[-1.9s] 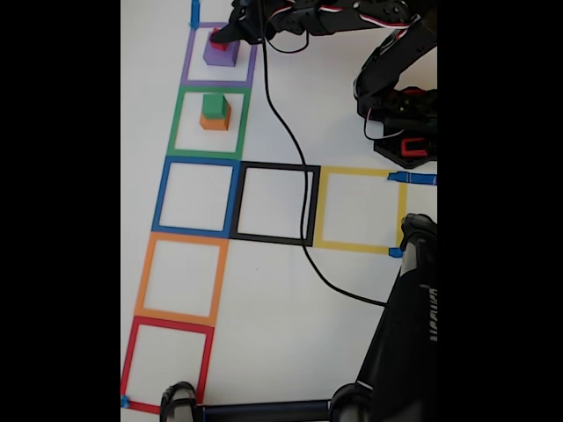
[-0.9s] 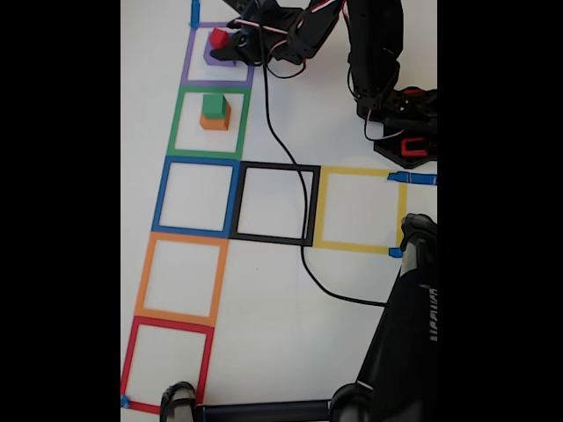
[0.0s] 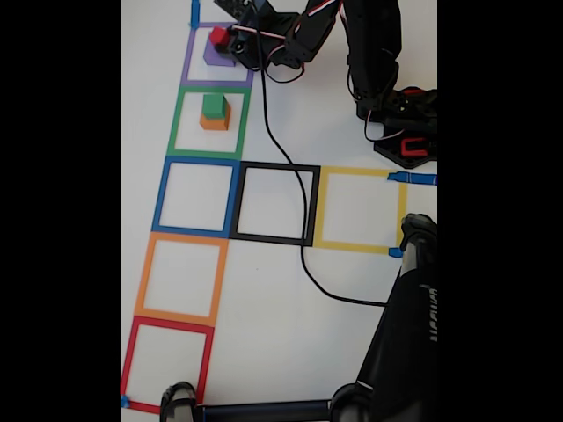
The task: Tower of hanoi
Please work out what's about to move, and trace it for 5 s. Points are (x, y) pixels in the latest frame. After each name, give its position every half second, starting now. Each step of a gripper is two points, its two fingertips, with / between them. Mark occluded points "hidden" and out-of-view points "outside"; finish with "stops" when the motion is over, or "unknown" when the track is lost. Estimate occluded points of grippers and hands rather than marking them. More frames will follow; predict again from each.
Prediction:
small red cube: (219, 38) (212, 33) (215, 10) (222, 17) (215, 53) (206, 89) (209, 95) stops
black robot gripper: (216, 49)/(227, 29) (209, 44)/(221, 24) (216, 25)/(223, 3) (224, 33)/(231, 8) (216, 66)/(223, 41) (206, 101)/(212, 77) (209, 107)/(214, 84) (209, 108)/(215, 84) (204, 117)/(210, 83) (200, 72)/(204, 50) outside

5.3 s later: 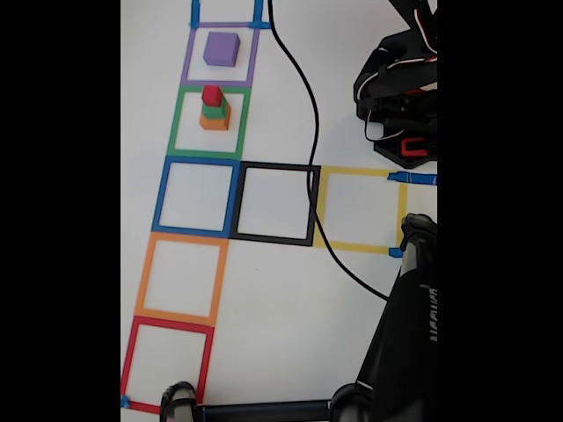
large purple cube: (222, 49) (222, 49) (222, 49) (222, 49) (222, 49) (222, 49) (222, 49) (220, 48) (218, 47) (204, 34) (176, 7)
black robot gripper: outside outside (206, 47)/(232, 12) (206, 53)/(234, 8) (205, 65)/(232, 14) (206, 70)/(231, 20) (210, 78)/(233, 29) (213, 71)/(234, 32) (214, 65)/(233, 33) (201, 51)/(219, 22) (178, 23)/(192, 0)

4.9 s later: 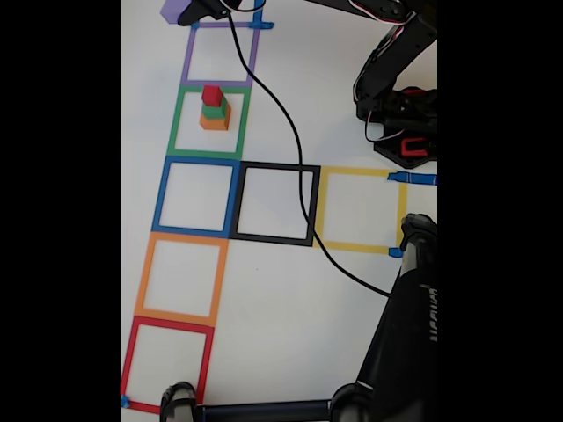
large purple cube: (179, 7) (166, 6) (205, 71) (196, 134) (193, 174) (197, 182) (201, 190) stops
black robot gripper: (179, 23)/(194, 0) (173, 21)/(184, 0) (219, 93)/(212, 38) (209, 152)/(201, 105) (205, 190)/(196, 149) (208, 198)/(199, 158) (211, 205)/(202, 166) (210, 194)/(202, 160) (209, 183)/(202, 154) (224, 132)/(221, 110) (250, 55)/(253, 41)

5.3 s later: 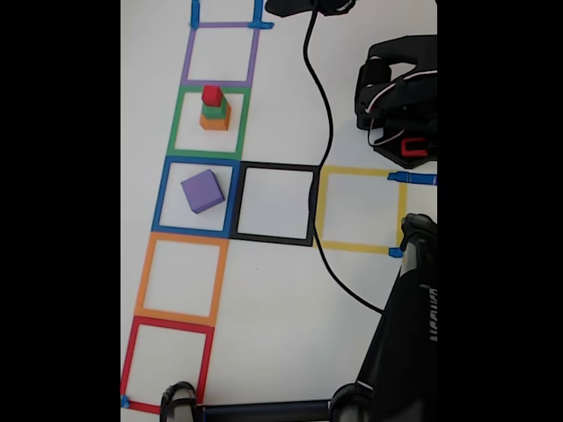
small red cube: (212, 96) (212, 96) (212, 96) (212, 96) (212, 96) (212, 96) (212, 96) (212, 96) (203, 93) (191, 78) (207, 77)
black robot gripper: (266, 9)/(272, 0) (226, 84)/(235, 36) (216, 99)/(224, 53) (208, 111)/(217, 66) (205, 116)/(214, 74) (204, 116)/(211, 80) (202, 111)/(208, 83) (202, 108)/(208, 85) (195, 103)/(201, 81) (186, 92)/(188, 66) (204, 94)/(203, 64)

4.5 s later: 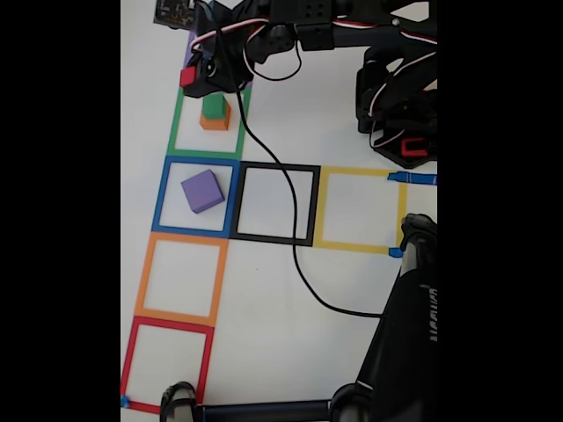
small red cube: (191, 78) (207, 77) (214, 94) (203, 151) (201, 173) (200, 180) stops
black robot gripper: (186, 92)/(188, 66) (204, 94)/(203, 64) (212, 110)/(209, 80) (200, 164)/(195, 140) (197, 186)/(193, 162) (195, 193)/(191, 169) (195, 203)/(190, 174) (187, 203)/(179, 171) (204, 138)/(201, 121) (240, 68)/(241, 55) (264, 25)/(268, 8)

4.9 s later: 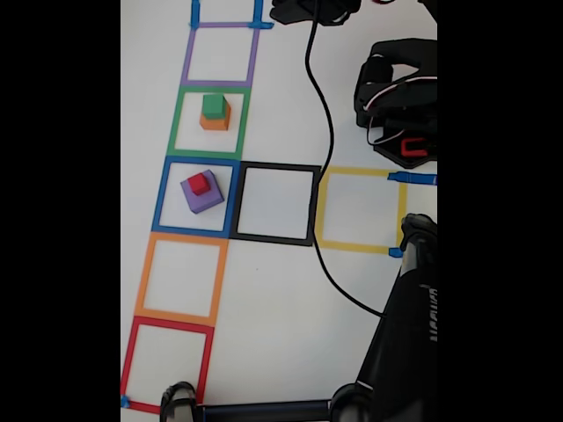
green cube: (214, 106) (214, 106) (214, 106) (214, 106) (214, 106) (214, 106) (214, 106) (213, 108) (208, 90) (205, 56) (211, 0)
black robot gripper: (271, 14)/(274, 0) (238, 71)/(247, 41) (214, 106)/(222, 65) (210, 119)/(217, 76) (209, 125)/(216, 82) (209, 129)/(216, 87) (208, 124)/(213, 91) (208, 121)/(214, 94) (205, 103)/(210, 74) (202, 70)/(207, 44) (210, 9)/(216, 0)

